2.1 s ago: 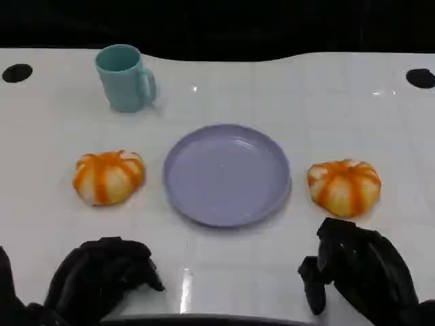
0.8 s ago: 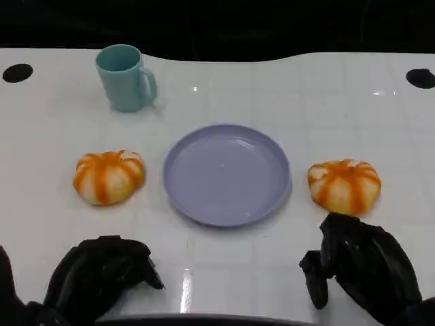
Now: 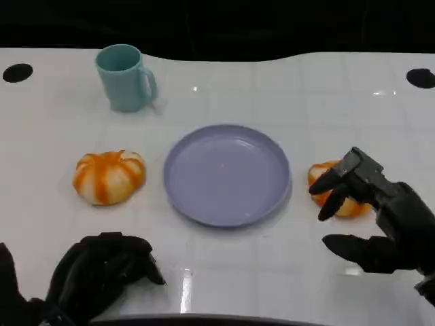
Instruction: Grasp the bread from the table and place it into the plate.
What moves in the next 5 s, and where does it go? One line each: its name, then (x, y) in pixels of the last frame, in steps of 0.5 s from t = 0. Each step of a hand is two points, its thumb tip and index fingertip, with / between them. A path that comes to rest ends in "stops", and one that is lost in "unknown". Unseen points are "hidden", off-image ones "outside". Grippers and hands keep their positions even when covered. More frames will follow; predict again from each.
orange striped bread: (344, 188) (344, 188) (344, 188) (344, 188) (344, 188) (344, 188) (345, 188) (346, 187) (347, 187) (350, 191) (349, 199)
right robot hand: (323, 239)/(310, 192) (326, 243)/(315, 157) (335, 244)/(320, 147) (334, 231)/(318, 141) (338, 227)/(322, 145) (349, 226)/(331, 153) (352, 222)/(334, 159) (353, 217)/(335, 165) (354, 214)/(336, 172) (354, 215)/(336, 179) (353, 227)/(335, 194)

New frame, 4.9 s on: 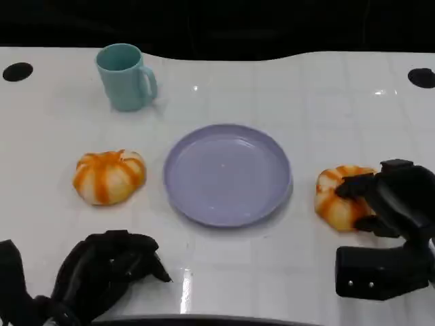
orange striped bread: (351, 198) (342, 204) (344, 186) (313, 162) (278, 158) (260, 160) (244, 183) (241, 189) stops
right robot hand: (354, 224)/(335, 192) (350, 239)/(333, 204) (352, 225)/(339, 189) (322, 201)/(308, 163) (288, 194)/(273, 158) (271, 194)/(254, 158) (249, 191)/(232, 138) (253, 204)/(238, 158) (264, 222)/(251, 189) (280, 244)/(269, 221) (315, 285)/(305, 257)

